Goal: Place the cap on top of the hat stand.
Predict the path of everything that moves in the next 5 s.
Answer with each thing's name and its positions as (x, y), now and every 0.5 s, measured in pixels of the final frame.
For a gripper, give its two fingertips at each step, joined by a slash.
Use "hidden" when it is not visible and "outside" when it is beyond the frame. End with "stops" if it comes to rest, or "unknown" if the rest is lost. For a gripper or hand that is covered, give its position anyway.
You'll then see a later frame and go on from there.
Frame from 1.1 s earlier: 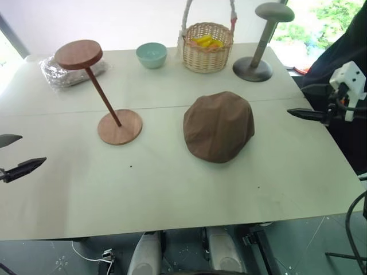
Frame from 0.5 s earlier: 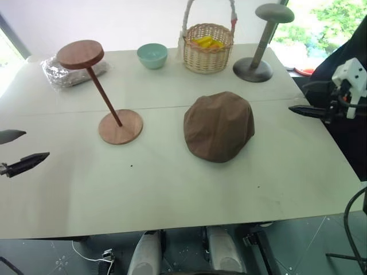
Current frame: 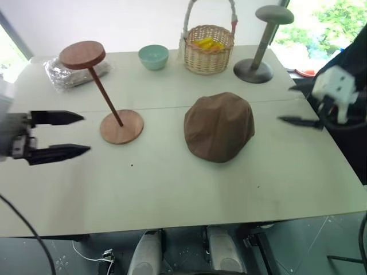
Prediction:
brown flat cap: (219, 127) (220, 127) (223, 126) (222, 120) (221, 115) (218, 75) (156, 12) (75, 17) (78, 51) (83, 69) (85, 71)
left gripper: (85, 118)/(91, 148) (130, 131)/(125, 162) (142, 122)/(138, 152) (141, 119)/(139, 148) (140, 115)/(139, 144) (113, 88)/(121, 115) (76, 54)/(96, 79) outside outside outside outside
right gripper: (287, 88)/(276, 117) (235, 130)/(224, 158) (227, 138)/(217, 157) (224, 126)/(218, 141) (225, 128)/(221, 135) (225, 82)/(223, 87) (170, 8)/(168, 11) (91, 14)/(91, 15) (96, 48)/(98, 51) (122, 65)/(125, 73) (168, 56)/(173, 75)

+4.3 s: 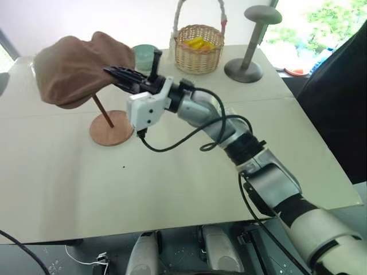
brown flat cap: (82, 69) (84, 70) (86, 71) (87, 72) (85, 70) (83, 66) (77, 63) (81, 72) (85, 81) (85, 82) (82, 83)
left gripper: outside outside outside (101, 72)/(110, 112) (97, 71)/(100, 93) (87, 66)/(87, 73) (70, 65)/(72, 73) (58, 84)/(70, 100) (46, 103)/(67, 127) (21, 117)/(20, 147) outside
right gripper: (103, 69)/(106, 73) (150, 60)/(153, 75) (196, 51)/(201, 76) (228, 34)/(232, 63) (231, 23)/(233, 48) (229, 26)/(232, 51) (228, 31)/(231, 56) (228, 35)/(230, 59) (227, 38)/(230, 62) (231, 45)/(235, 67) (233, 44)/(236, 65)

